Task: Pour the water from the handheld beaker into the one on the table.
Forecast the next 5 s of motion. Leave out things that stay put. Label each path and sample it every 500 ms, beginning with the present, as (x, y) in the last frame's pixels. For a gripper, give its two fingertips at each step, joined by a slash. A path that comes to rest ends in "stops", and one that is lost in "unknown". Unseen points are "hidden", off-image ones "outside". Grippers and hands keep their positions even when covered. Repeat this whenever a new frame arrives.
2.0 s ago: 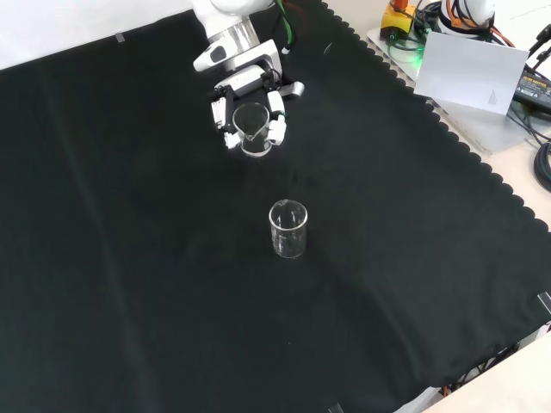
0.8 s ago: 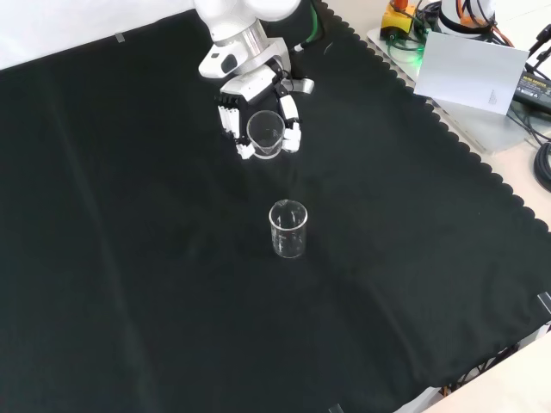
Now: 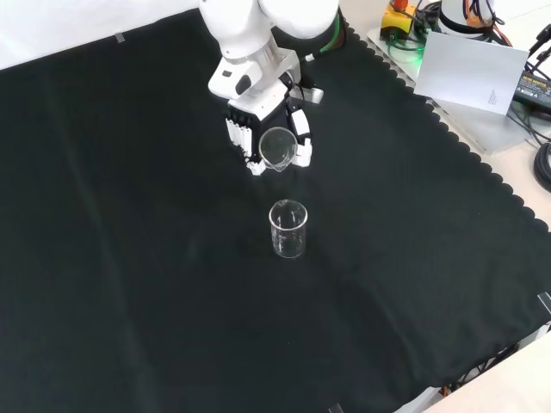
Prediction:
clear glass beaker: (277, 148) (283, 159) (281, 170) (284, 179) (283, 178) (282, 174) (285, 173) (289, 172) stops
white two-finger gripper: (259, 173)/(300, 164) (263, 182)/(305, 176) (260, 192)/(301, 187) (263, 200)/(304, 195) (261, 198)/(302, 194) (259, 194)/(300, 188) (263, 194)/(304, 187) (267, 194)/(308, 186) stops

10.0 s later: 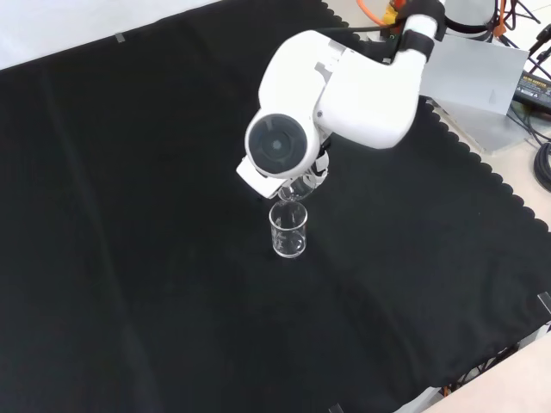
clear glass beaker: (294, 174) (286, 172) (275, 168) (258, 156) (250, 156) (241, 156) (234, 157) (231, 157) (229, 158) (232, 156) (235, 156)
white two-finger gripper: (273, 193)/(315, 185) (265, 193)/(308, 183) (255, 190)/(297, 180) (240, 179)/(282, 169) (232, 178)/(273, 171) (223, 177)/(263, 173) (216, 176)/(255, 175) (213, 176)/(251, 176) (212, 177)/(249, 175) (214, 174)/(251, 172) (216, 173)/(253, 171)

